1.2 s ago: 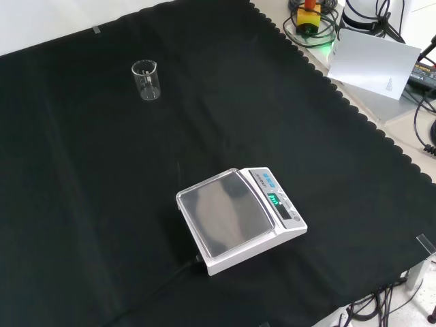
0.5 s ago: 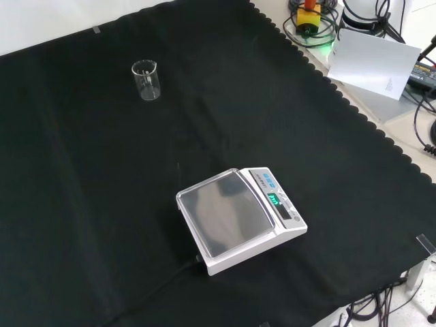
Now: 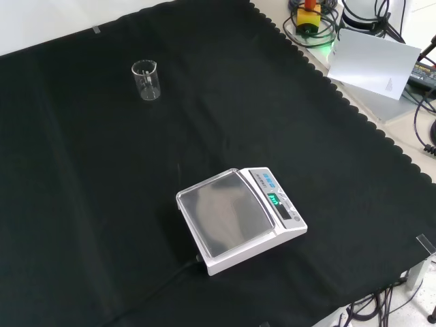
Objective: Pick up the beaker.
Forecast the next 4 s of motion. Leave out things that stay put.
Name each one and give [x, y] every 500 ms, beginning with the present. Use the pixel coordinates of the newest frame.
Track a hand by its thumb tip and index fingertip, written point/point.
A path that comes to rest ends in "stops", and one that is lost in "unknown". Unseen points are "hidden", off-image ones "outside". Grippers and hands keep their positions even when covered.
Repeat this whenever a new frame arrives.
white five-fingered robot hand: outside outside [191, 35]/[134, 15] [175, 43]/[123, 18] [170, 74]/[121, 55] [151, 85]/[106, 65] [150, 92]/[106, 73] [152, 90]/[118, 78] [151, 85]/[125, 76]

